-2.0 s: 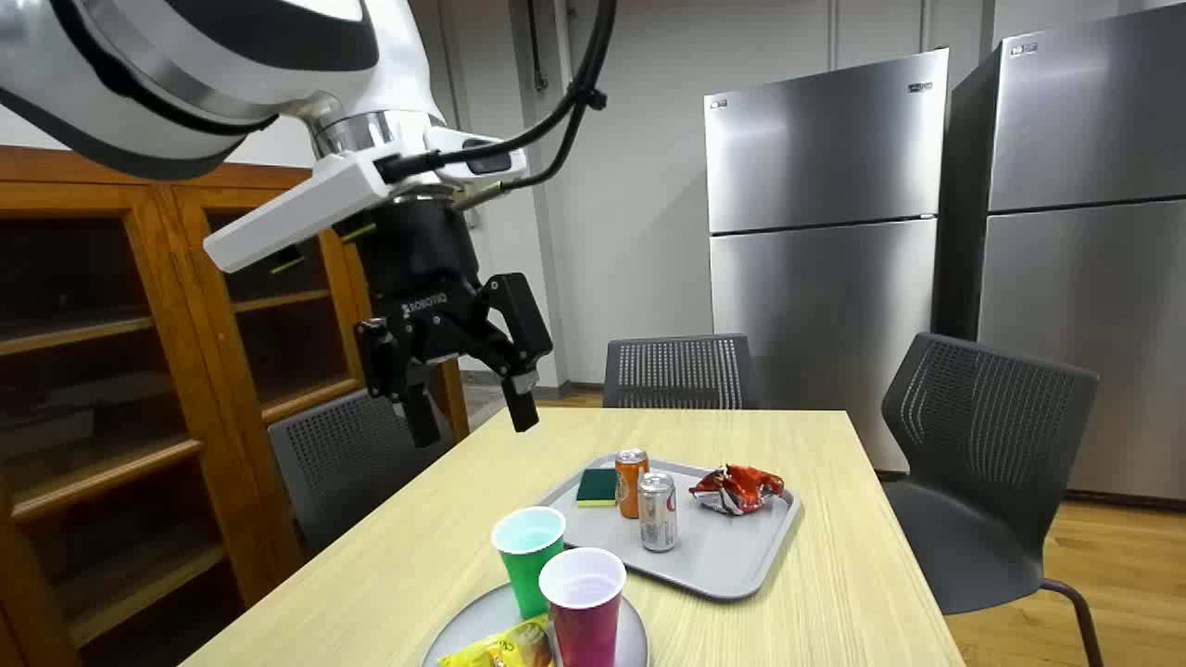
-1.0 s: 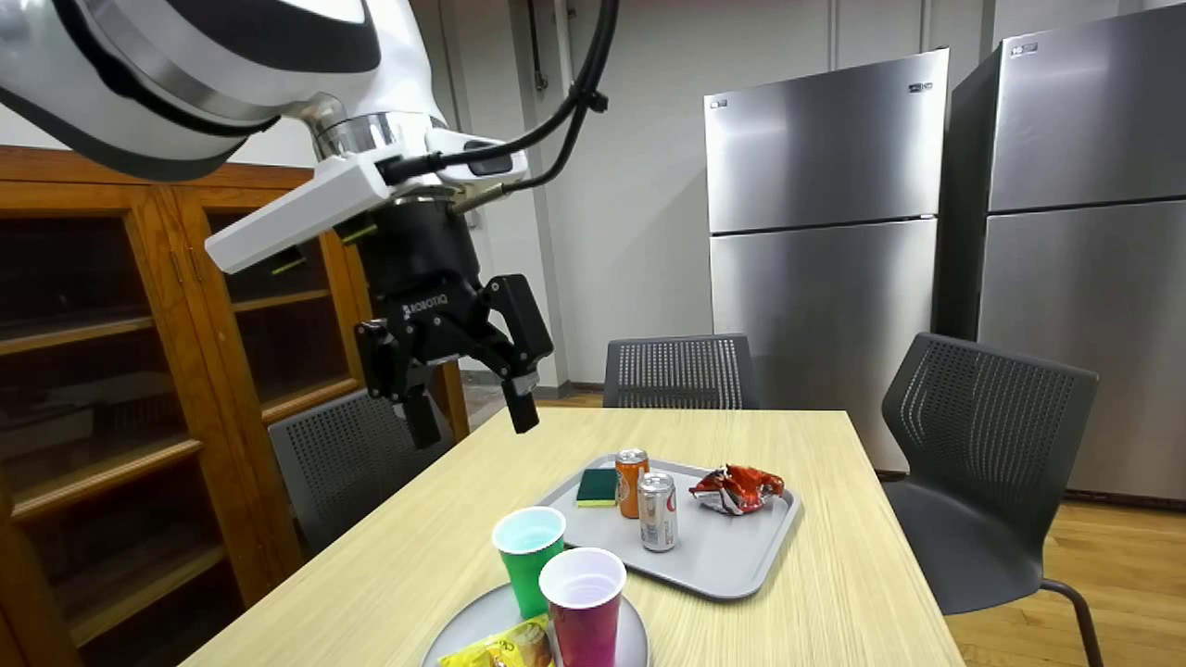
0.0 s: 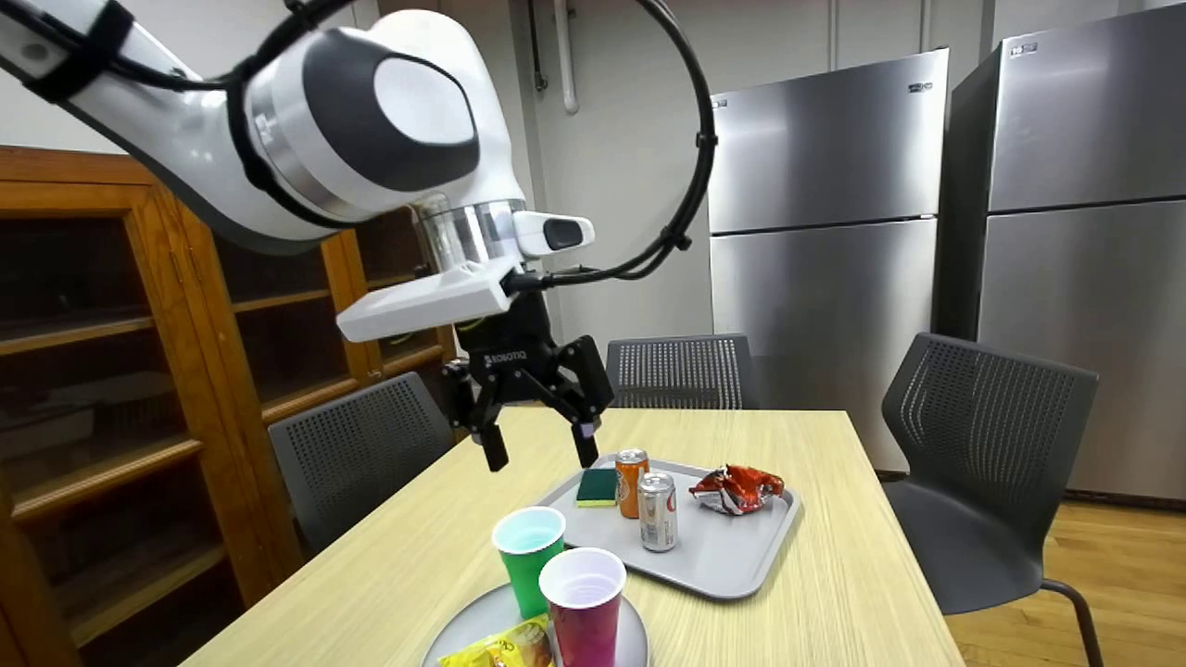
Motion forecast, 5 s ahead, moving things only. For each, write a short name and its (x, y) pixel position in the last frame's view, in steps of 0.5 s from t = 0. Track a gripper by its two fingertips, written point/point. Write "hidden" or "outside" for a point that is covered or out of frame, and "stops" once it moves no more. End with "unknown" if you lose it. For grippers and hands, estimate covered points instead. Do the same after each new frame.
purple plastic cup: (584, 613) (584, 613) (584, 613) (584, 613) (584, 613) (584, 613) (593, 616) (600, 612) (601, 581) (619, 550) (670, 560)
gripper: (590, 462)/(504, 469) (633, 494)/(554, 491) (655, 536)/(579, 528) (666, 566)/(590, 557) (667, 598)/(590, 588) (655, 611)/(603, 605) (635, 609)/(627, 608) (636, 593)/(631, 592) (628, 563)/(623, 563) (645, 525)/(641, 525) (707, 537)/(702, 536)

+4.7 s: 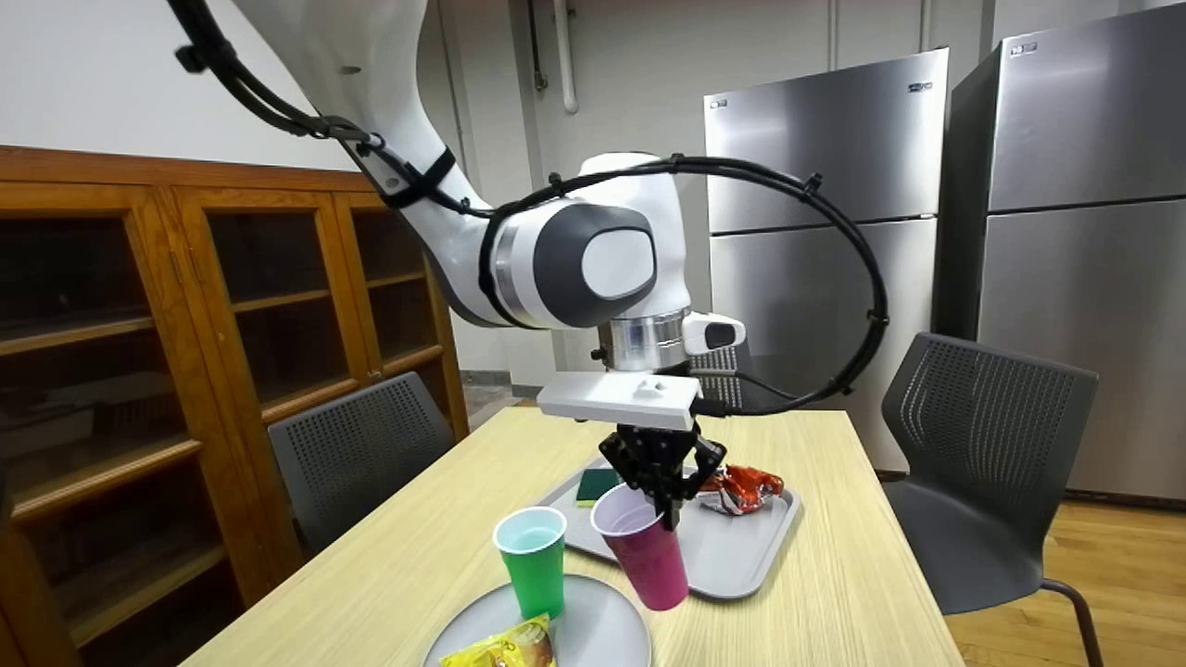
purple plastic cup: (641, 545) (695, 574) (707, 596) (716, 613) (723, 622) stops
gripper: (672, 527)/(667, 527) (731, 558)/(726, 557) (746, 591)/(741, 589) (754, 618)/(749, 616) (776, 627)/(730, 606) (816, 575)/(723, 549) (783, 510)/(693, 498) (701, 479)/(621, 480) (627, 466)/(555, 473) (575, 475)/(508, 479) (568, 483)/(501, 486)

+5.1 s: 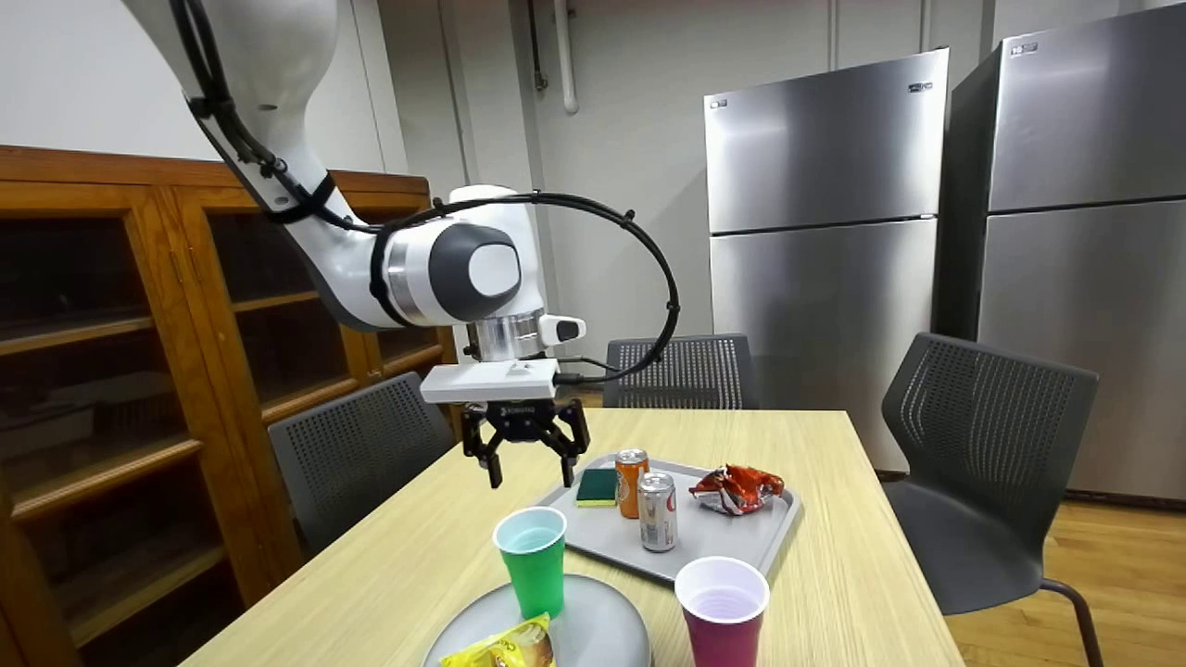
green plastic cup: (532, 561) (532, 561) (532, 561) (532, 561) (532, 561) (532, 561) (537, 560) (539, 553) (521, 535) (477, 519) (422, 517)
gripper: (568, 483)/(501, 486) (557, 489)/(491, 490) (532, 510)/(468, 509) (528, 527)/(465, 526) (532, 535)/(470, 534) (526, 539)/(485, 538) (514, 540)/(508, 540) (516, 536)/(512, 535) (502, 514)/(498, 514) (452, 502)/(448, 502) (398, 502)/(395, 503)

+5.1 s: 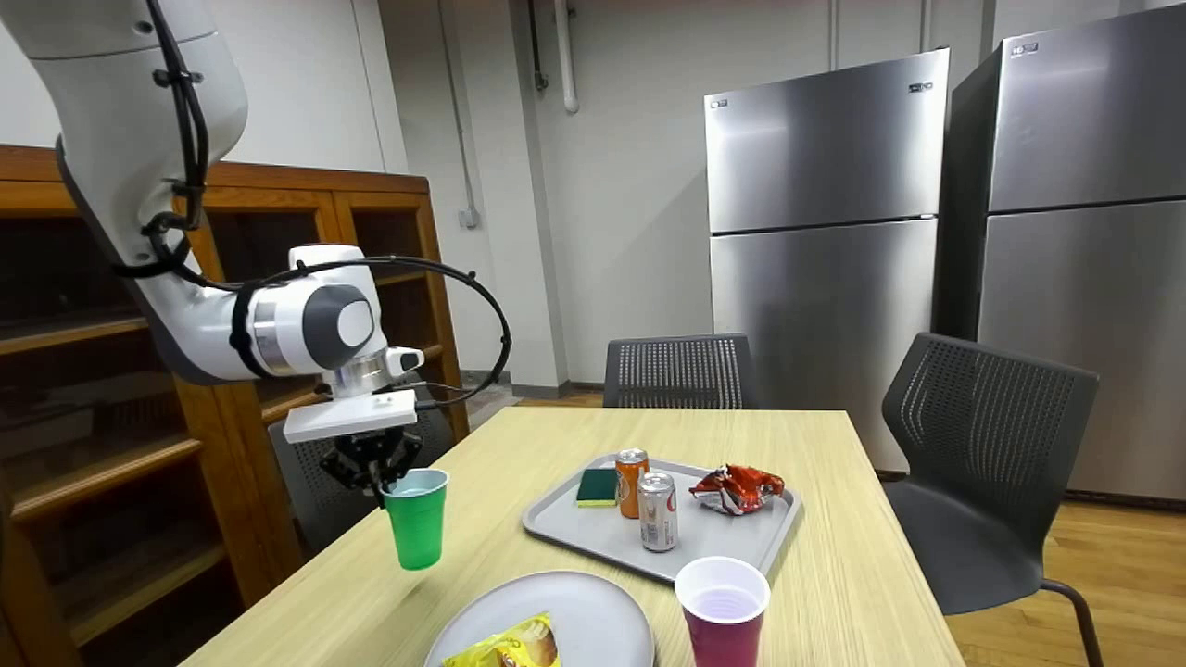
green plastic cup: (415, 517) (389, 522) (384, 530) (380, 538) stops
gripper: (391, 503)/(388, 504) (361, 510)/(358, 511) (354, 523)/(350, 525) (354, 532)/(348, 534) (359, 518)/(314, 532) (355, 488)/(287, 506) (369, 466)/(301, 484) (396, 458)/(327, 477) (421, 466)/(350, 483) (443, 483)/(369, 498) (442, 486)/(368, 500)

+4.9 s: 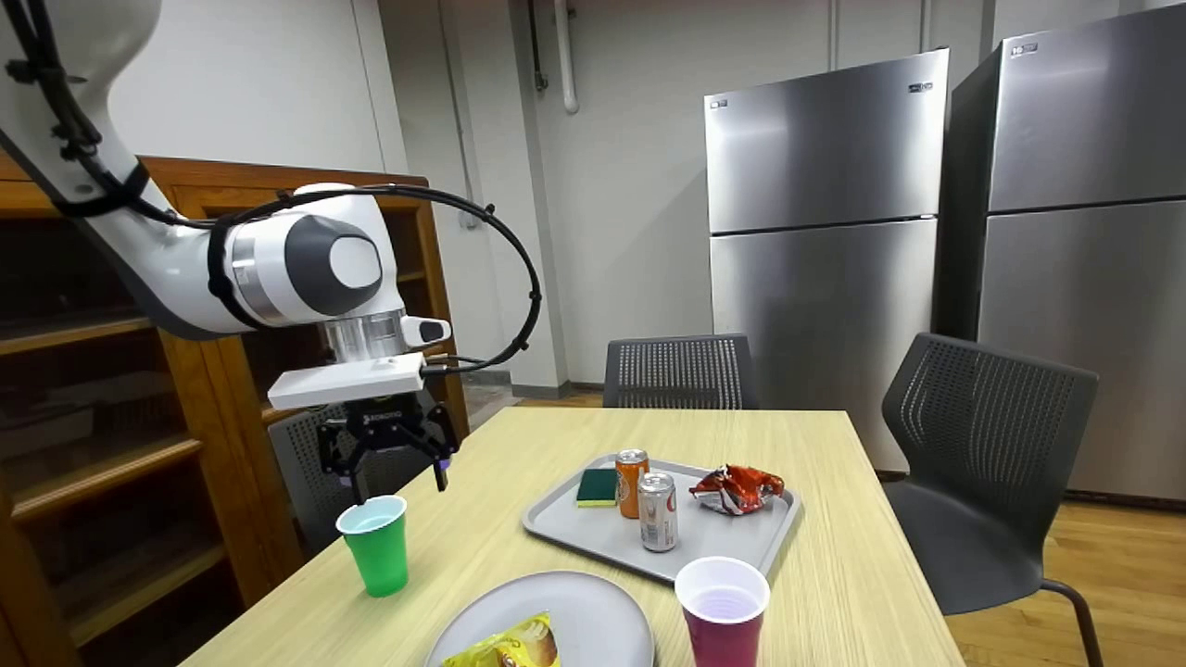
gripper: (442, 486)/(368, 500) (442, 486)/(368, 501) (458, 496)/(381, 511) (494, 516)/(413, 535) (535, 532)/(454, 557) (546, 555)/(468, 581) (556, 592)/(476, 622) (565, 623)/(483, 657) (567, 646)/outside (563, 656)/outside (557, 642)/outside

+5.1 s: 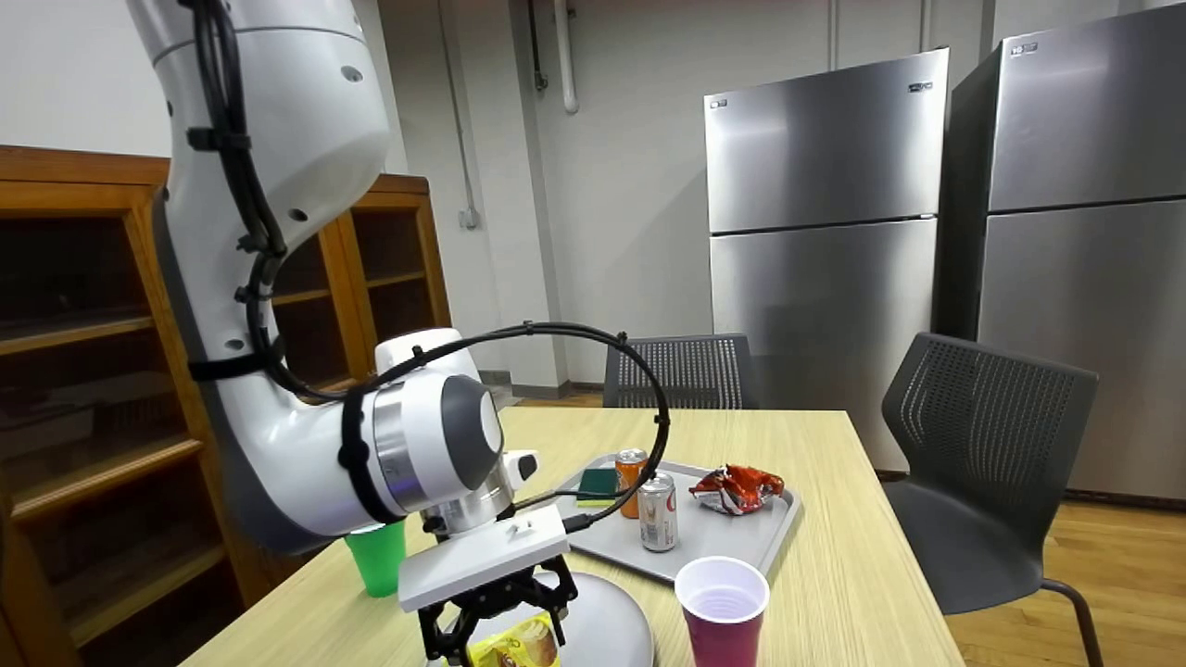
yellow snack packet: (506, 652) (506, 652) (513, 654) (520, 640) (521, 593) (502, 555) (485, 529) (472, 525) (471, 539) (469, 552) (470, 552)
gripper: (555, 639)/outside (548, 643)/outside (527, 660)/outside (509, 639)/(508, 639) (514, 580)/(514, 580) (497, 543)/(497, 544) (477, 514)/(477, 514) (466, 514)/(466, 515) (463, 532)/(462, 532) (461, 543)/(460, 543) (472, 530)/(441, 544)

